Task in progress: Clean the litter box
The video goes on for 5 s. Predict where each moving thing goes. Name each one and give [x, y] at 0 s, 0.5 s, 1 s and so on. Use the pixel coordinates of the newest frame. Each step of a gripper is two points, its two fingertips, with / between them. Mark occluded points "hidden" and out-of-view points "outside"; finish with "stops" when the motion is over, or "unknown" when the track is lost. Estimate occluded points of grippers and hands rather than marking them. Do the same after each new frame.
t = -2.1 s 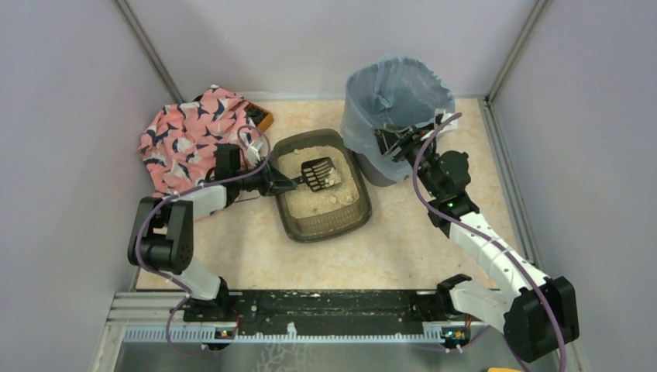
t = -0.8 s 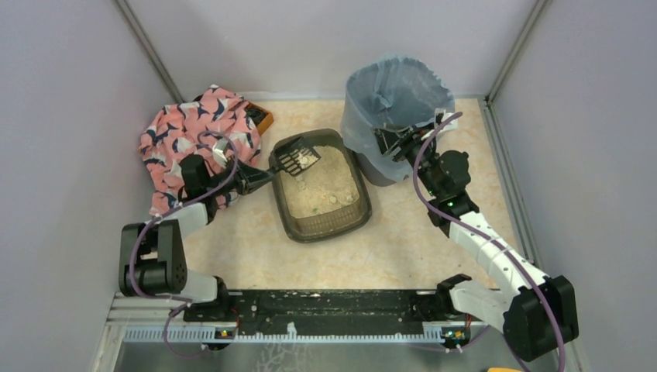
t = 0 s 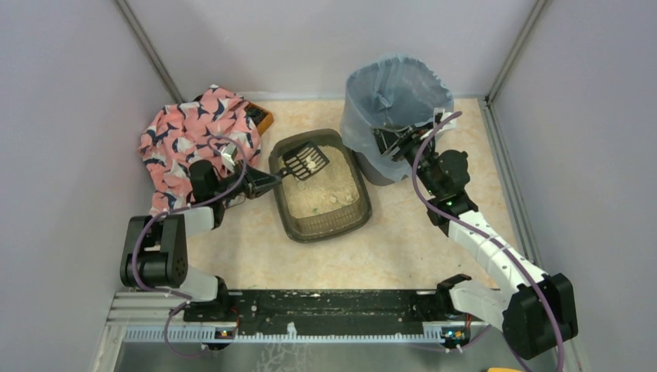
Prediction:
black slotted litter scoop: [301, 163] [300, 163] [296, 146] [298, 98] [322, 64] [367, 60] [398, 76] [396, 74] [334, 50] [293, 77] [283, 132]
beige litter clump: [311, 164] [310, 164] [307, 147] [308, 100] [332, 69] [370, 72] [392, 87] [390, 127] stops
beige litter clump: [314, 163] [315, 164] [313, 147] [314, 100] [339, 69] [379, 70] [404, 81] [387, 125] stops
robot's left gripper: [281, 180]/[281, 178] [282, 180]/[282, 179] [280, 177]/[280, 176] [270, 116]/[270, 114] [306, 74]/[305, 72] [341, 78]/[342, 78] [366, 92]/[368, 95] [368, 91]/[370, 94] [337, 81]/[339, 83] [280, 110]/[283, 110] [284, 166]/[287, 166]
robot's right gripper: [373, 126]/[386, 125] [374, 128]/[388, 126] [374, 128]/[388, 127] [376, 130]/[390, 129] [378, 147]/[392, 147] [392, 149]/[408, 146] [385, 151]/[402, 147] [383, 152]/[399, 147] [389, 140]/[406, 134] [370, 147]/[386, 142] [368, 150]/[384, 144]

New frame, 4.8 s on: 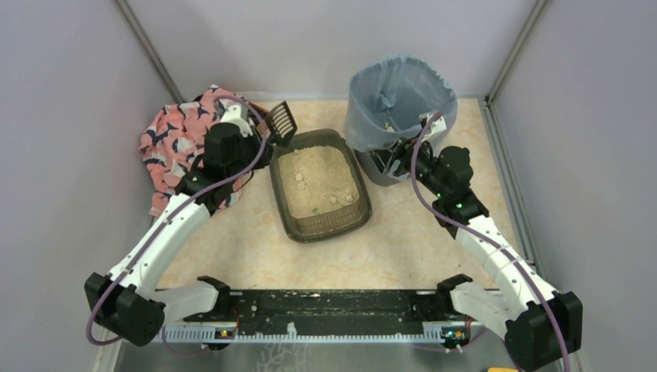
black slotted litter scoop: [279, 126] [290, 145] [301, 164] [303, 172] [308, 174] [303, 166] [309, 171] [318, 169] [322, 169] [318, 167] [311, 166]
round beige litter clump: [299, 177] hidden hidden hidden hidden [325, 175] [327, 174] [331, 171] [335, 170] [331, 166] [325, 162]
robot's left gripper: [272, 148]/[275, 148] [292, 169]/[295, 169] [294, 173]/[297, 174] [292, 188]/[295, 189] [310, 186]/[313, 187] [297, 179]/[300, 178] [299, 183]/[302, 182] [311, 193]/[313, 192] [319, 190]/[321, 189] [317, 191]/[318, 190] [303, 189]/[304, 187]
robot's right gripper: [368, 149]/[384, 143] [372, 155]/[387, 149] [375, 160]/[391, 153] [376, 163]/[392, 157] [377, 165]/[393, 159] [378, 166]/[395, 160] [378, 166]/[395, 161] [378, 169]/[394, 164] stops

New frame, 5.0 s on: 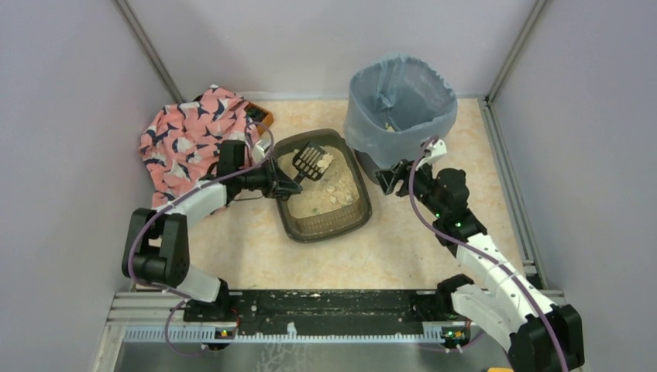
black slotted litter scoop: [310, 165] [301, 175] [300, 169] [305, 168] [298, 163] [295, 164] [291, 160] [293, 127] [313, 88] [355, 70] [374, 74]
round beige litter clump: [324, 161] [315, 171] [315, 164] [318, 164] [310, 159] [306, 162] [304, 161] [305, 128] [325, 90] [366, 75] [381, 79]
robot's left gripper: [300, 189]/[301, 188] [291, 207]/[291, 205] [291, 195]/[291, 193] [299, 199]/[299, 197] [290, 185]/[290, 184] [291, 194]/[291, 193] [287, 195]/[287, 193] [283, 156]/[283, 155] [308, 109]/[309, 107] [355, 92]/[356, 91] [359, 112]/[361, 112]

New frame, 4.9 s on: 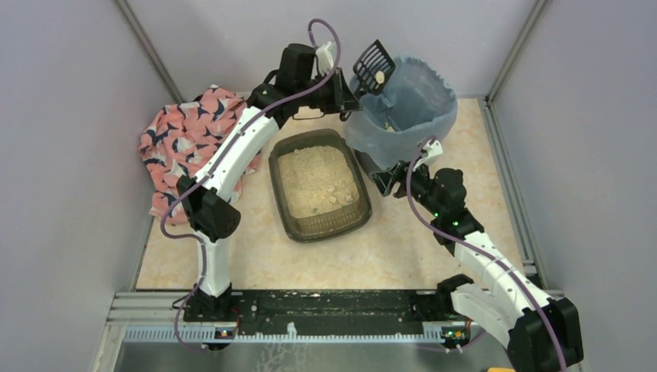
black slotted litter scoop: [372, 72] [387, 86] [379, 98] [358, 125] [337, 151] [326, 178] [330, 189] [331, 191] [330, 184] [328, 177] [326, 173]
round beige litter clump: [380, 77] [390, 96] [389, 114] [389, 120] [389, 125] [389, 128] hidden hidden hidden hidden hidden
robot's left gripper: [360, 108]/[362, 107] [364, 124]/[367, 125] [364, 124]/[367, 127] [342, 95]/[345, 96] [308, 186]/[309, 187] [306, 218]/[306, 219] [310, 223]/[310, 224] [310, 228]/[310, 229] [305, 216]/[309, 222] [293, 204]/[297, 210] [286, 196]/[288, 202]
robot's right gripper: [371, 172]/[387, 168] [370, 174]/[385, 170] [369, 173]/[384, 169] [369, 173]/[384, 169] [368, 169]/[384, 160] [358, 171]/[373, 153] [340, 186]/[346, 174] [342, 179]/[342, 179] [345, 172]/[345, 172] [342, 164]/[342, 164] [341, 161]/[341, 161]

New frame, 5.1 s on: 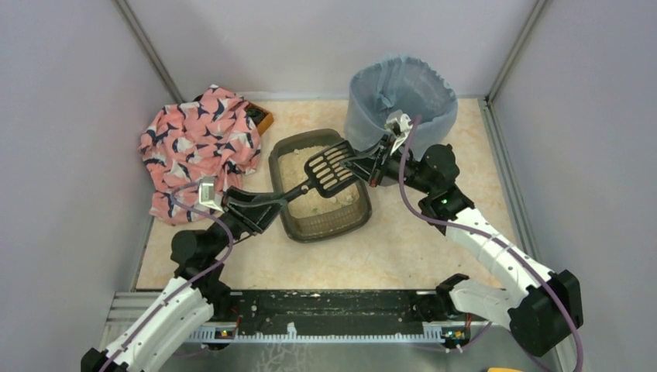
black slotted litter scoop: [325, 173] [325, 172] [325, 172] [326, 170] [326, 168] [313, 152] [306, 159] [302, 174] [302, 177] [309, 185] [313, 187]
robot's left gripper: [285, 193]/[286, 199] [290, 191]/[290, 196] [290, 193]/[290, 194] [293, 192]/[293, 193] [290, 186]/[291, 186] [274, 162]/[275, 162] [277, 163]/[279, 162] [281, 177]/[283, 176] [275, 170]/[277, 169] [290, 179]/[292, 178] [292, 179]/[294, 178]
robot's right gripper: [340, 160]/[340, 160] [339, 160]/[339, 160] [338, 160]/[338, 160] [339, 158]/[339, 158] [336, 166]/[343, 156] [337, 167]/[346, 156] [340, 166]/[349, 155] [342, 166]/[352, 156] [343, 165]/[352, 155] [344, 166]/[354, 156] [347, 169]/[357, 160]

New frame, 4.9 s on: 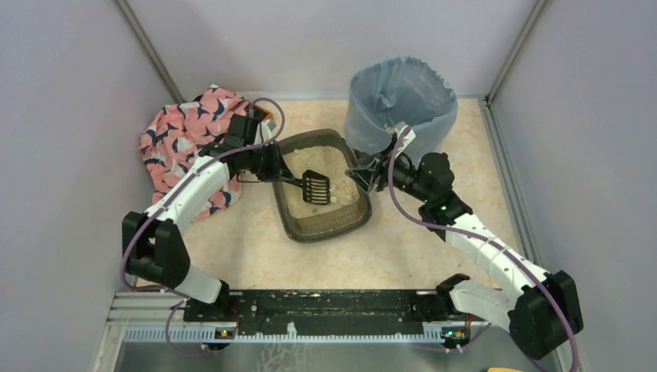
black slotted litter scoop: [312, 187] [319, 186] [323, 190] [311, 178] [304, 176] [304, 180] [303, 181] [307, 178] [307, 147] [306, 116] [312, 90]
beige litter clump: [333, 198] [337, 198] [344, 198] [331, 184] [320, 182] [318, 187] [316, 188] [319, 186] [319, 155] [319, 123] [326, 98]
beige litter clump: [348, 197] [348, 197] [348, 194] [330, 175] [317, 172] [314, 176] [312, 177] [316, 175] [315, 143] [315, 112] [320, 85]
robot's left gripper: [291, 179]/[293, 178] [302, 176]/[303, 175] [303, 185]/[304, 184] [282, 175]/[283, 174] [269, 174]/[269, 173] [268, 189]/[268, 188] [271, 188]/[271, 186] [274, 190]/[274, 189] [271, 189]/[271, 188] [258, 137]/[258, 135] [281, 94]/[281, 93]
robot's right gripper: [346, 169]/[357, 160] [347, 171]/[357, 162] [346, 172]/[355, 163] [343, 174]/[353, 165] [342, 176]/[352, 168] [341, 176]/[351, 169] [340, 178]/[348, 171] [340, 178]/[348, 171] [339, 178]/[348, 170] [342, 172]/[350, 163] [344, 175]/[352, 166]

